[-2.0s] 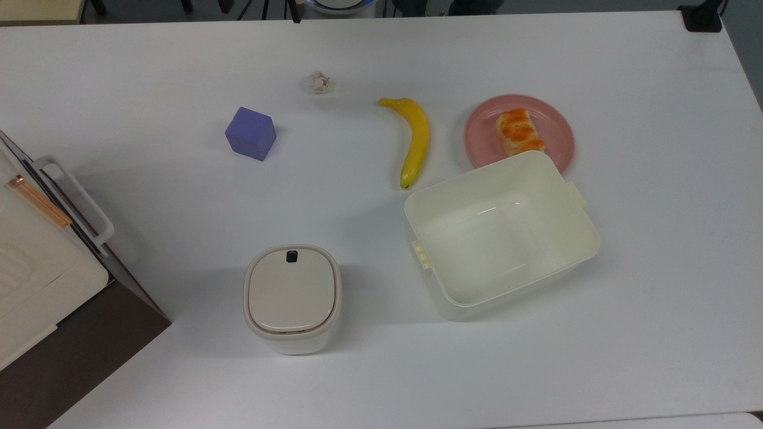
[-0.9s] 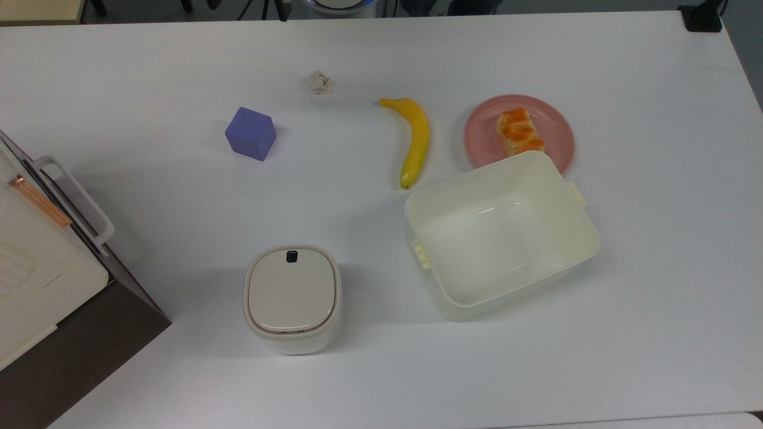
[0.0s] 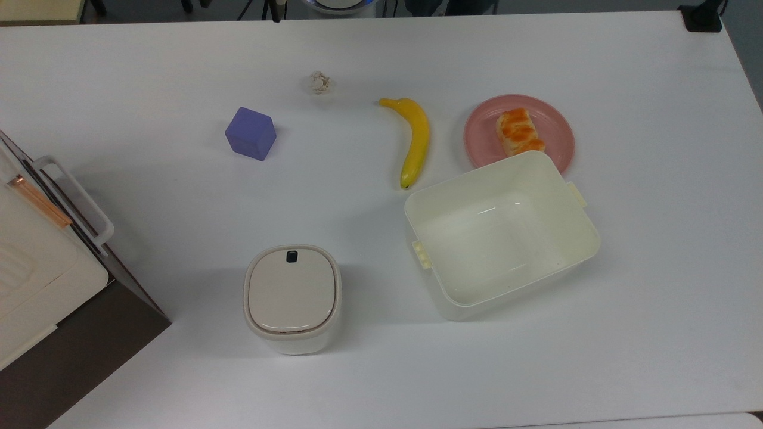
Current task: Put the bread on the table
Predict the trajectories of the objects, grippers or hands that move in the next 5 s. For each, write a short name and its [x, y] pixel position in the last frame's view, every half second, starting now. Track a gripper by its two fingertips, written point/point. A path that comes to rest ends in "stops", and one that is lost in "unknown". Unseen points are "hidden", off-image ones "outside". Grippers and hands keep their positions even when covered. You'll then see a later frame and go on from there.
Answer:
gripper: [211, 4]/[276, 18] [214, 0]/[279, 15] outside/[282, 8] [263, 33]/[327, 43] [361, 69]/[421, 75] [426, 82]/[478, 87] [474, 88]/[517, 86] [496, 98]/[532, 89] [488, 117]/[518, 107] [494, 116]/[517, 106] [505, 111]/[507, 110]

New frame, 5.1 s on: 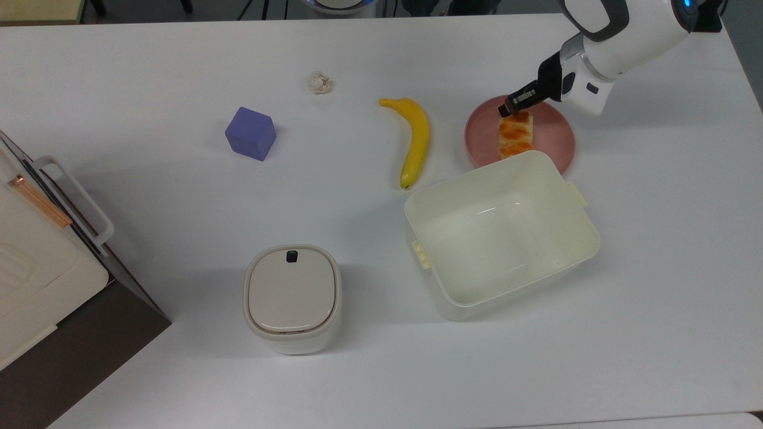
golden bread roll: [516, 141] [514, 142] [514, 143] [516, 142] [514, 142] [500, 143] [479, 144] [427, 151] [372, 146] [332, 152] [327, 180]
gripper: [505, 111]/[506, 111] [504, 113]/[505, 112] [504, 117]/[505, 117] [507, 115]/[508, 115] [501, 116]/[502, 116] [482, 115]/[483, 115] [460, 115]/[461, 114] [421, 116]/[422, 116] [369, 106]/[370, 105] [331, 111]/[332, 111] [325, 141]/[327, 141]

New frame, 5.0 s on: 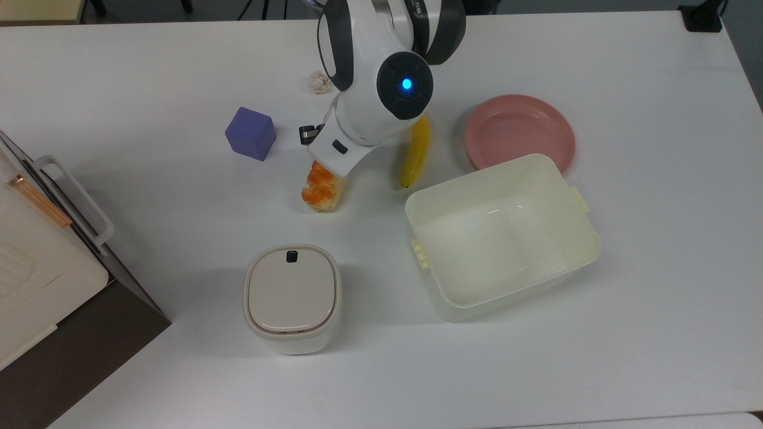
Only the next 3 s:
gripper: [325, 141]/[327, 141] [304, 143]/[344, 140] [255, 101]/[315, 114] [221, 22]/[288, 39] outside/[269, 8] outside outside/[292, 14]

